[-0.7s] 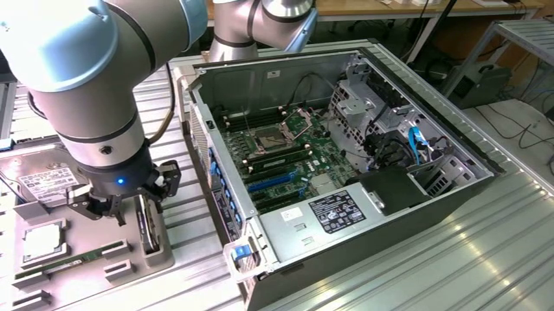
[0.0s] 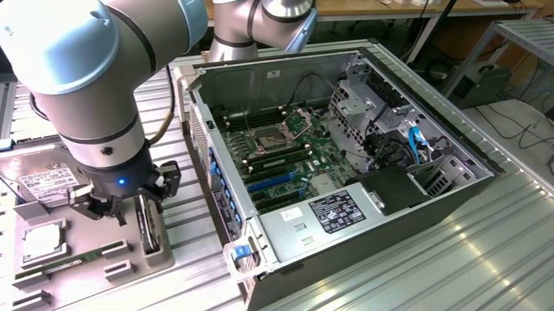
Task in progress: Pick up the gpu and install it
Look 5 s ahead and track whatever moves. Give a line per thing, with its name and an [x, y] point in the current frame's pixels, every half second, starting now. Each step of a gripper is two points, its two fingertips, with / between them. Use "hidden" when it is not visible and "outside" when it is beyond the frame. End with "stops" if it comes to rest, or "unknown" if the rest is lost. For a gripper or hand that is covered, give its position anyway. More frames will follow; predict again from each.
gripper: [159, 209]/[126, 220] [160, 209]/[127, 220] [160, 209]/[127, 220] [156, 211]/[132, 219] [156, 212]/[133, 219] [151, 213]/[138, 218] stops

